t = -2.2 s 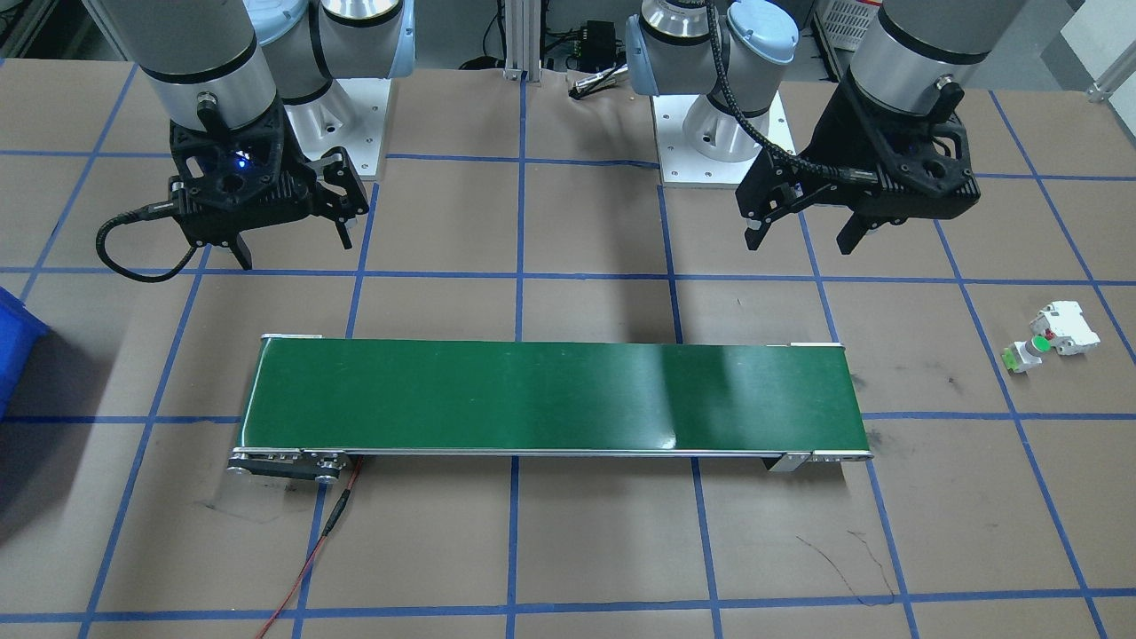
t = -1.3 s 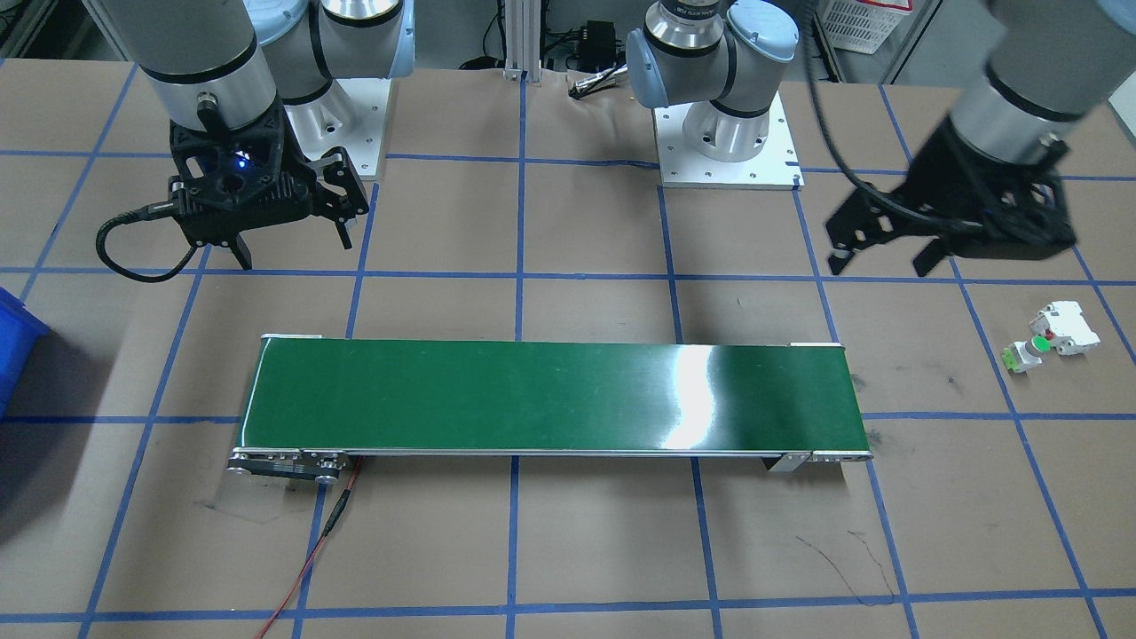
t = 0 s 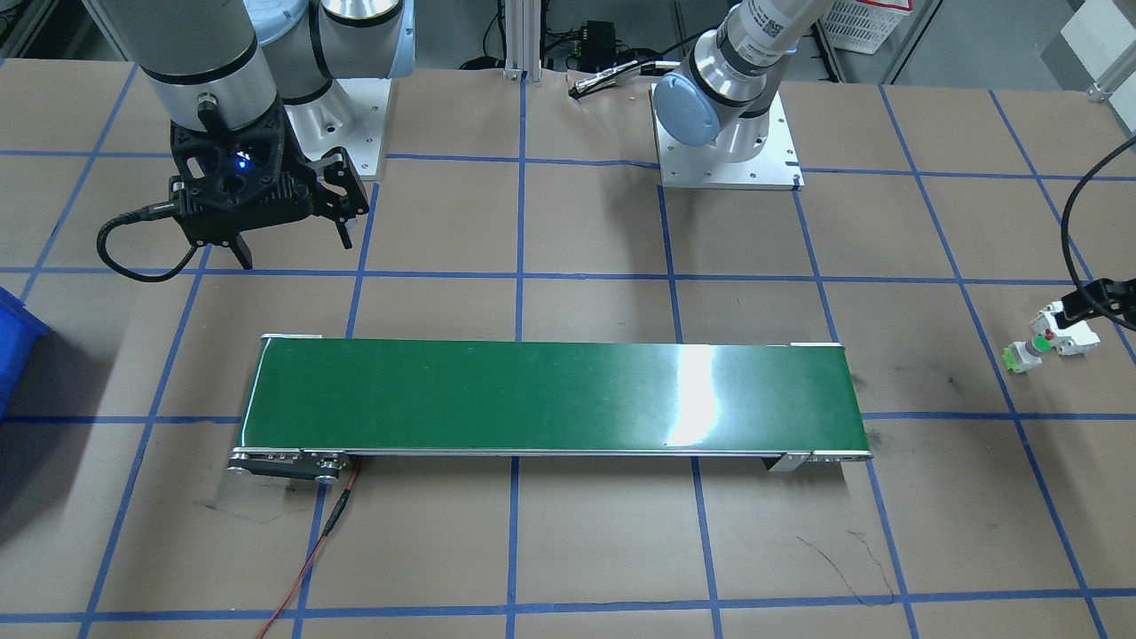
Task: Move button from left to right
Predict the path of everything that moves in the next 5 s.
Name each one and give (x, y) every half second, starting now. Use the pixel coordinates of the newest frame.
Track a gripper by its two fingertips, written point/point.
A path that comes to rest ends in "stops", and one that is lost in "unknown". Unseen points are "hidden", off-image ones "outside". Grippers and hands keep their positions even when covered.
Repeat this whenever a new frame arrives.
green-capped white push button: (1024, 353) (1024, 353) (1024, 353) (1024, 353) (1024, 353) (1030, 350) (1041, 344) (1051, 338) (1016, 345) (958, 358) (899, 372)
robot's left gripper: (1128, 323)/(1064, 324) (1104, 344)/(1044, 343) (1077, 362)/(1022, 362) (1052, 361)/(999, 362) (1047, 354)/(1004, 355) (1029, 354)/(1013, 354) (1024, 353)/(1024, 353) (1042, 337)/(1042, 337) (1039, 323)/(1039, 323) (950, 342)/(950, 342) (886, 366)/(886, 366)
robot's right gripper: (345, 245)/(253, 264) (346, 244)/(253, 263) (346, 243)/(253, 263) (344, 245)/(252, 264) (347, 248)/(255, 268) (348, 246)/(255, 266) (348, 247)/(255, 267) (348, 254)/(256, 274) (343, 261)/(250, 281) (338, 269)/(242, 288) (337, 270)/(241, 289)

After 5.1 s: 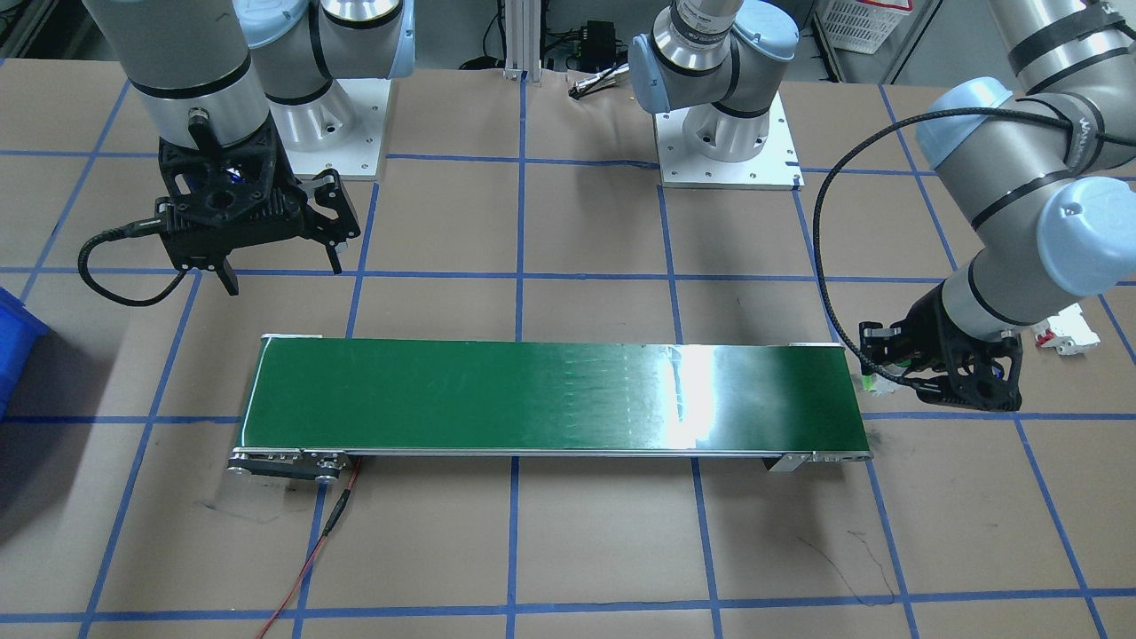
green-capped white push button: (882, 376) (867, 390) (851, 403) (833, 404) (804, 404) (754, 402) (704, 400) (653, 399) (602, 399) (548, 399) (494, 399)
robot's left gripper: (881, 371)/(881, 371) (861, 383)/(861, 383) (852, 395)/(852, 395) (867, 399)/(827, 394) (863, 394)/(797, 388) (820, 317)/(748, 318) (835, 276)/(758, 279) (842, 271)/(764, 274) (845, 269)/(766, 272) (848, 268)/(769, 271) (860, 267)/(782, 272)
robot's right gripper: (335, 269)/(239, 289) (325, 270)/(228, 288) (324, 270)/(228, 287) (308, 268)/(209, 282) (308, 270)/(210, 285) (309, 268)/(211, 283) (322, 272)/(226, 290) (374, 304)/(284, 326) (434, 347)/(350, 363) (482, 366)/(405, 371) (503, 382)/(431, 385)

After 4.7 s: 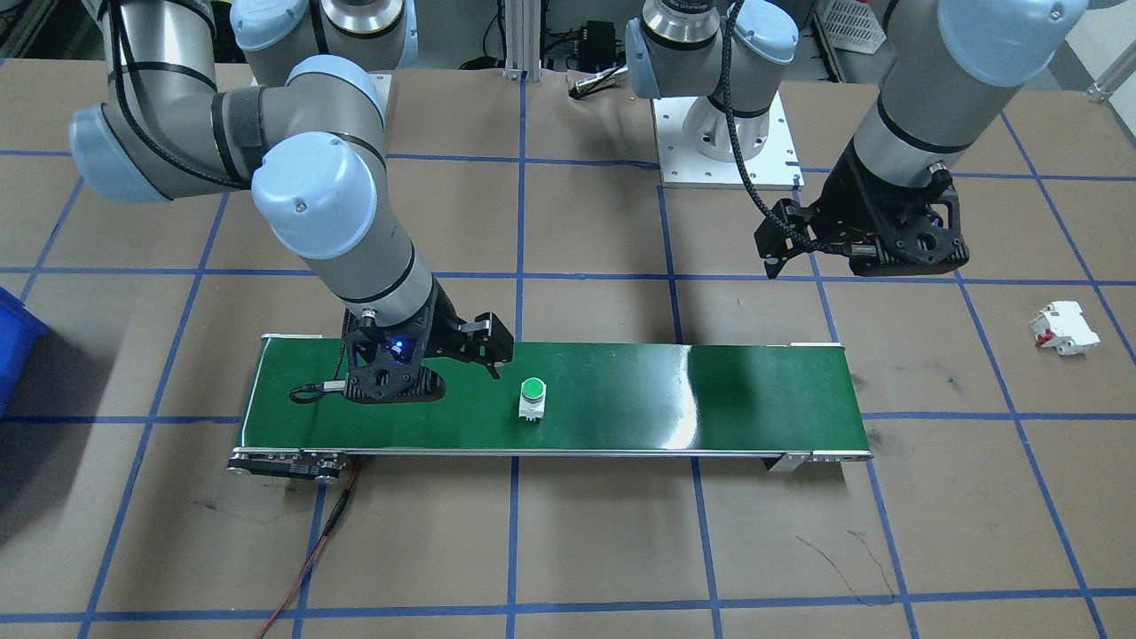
green-capped white push button: (531, 399) (478, 400) (431, 407) (383, 414) (351, 419) hidden hidden hidden hidden hidden hidden
robot's left gripper: (852, 267)/(773, 271) (861, 267)/(782, 272) (861, 267)/(783, 272) (861, 267)/(783, 272) (861, 267)/(783, 272) (862, 268)/(783, 273) (864, 266)/(786, 272) (868, 266)/(790, 272) stops
robot's right gripper: (496, 372)/(421, 376) (500, 387)/(435, 389) (441, 403)/(441, 403) (417, 411)/(417, 411) (295, 424)/(295, 424) (20, 379)/(20, 379) outside outside outside outside outside

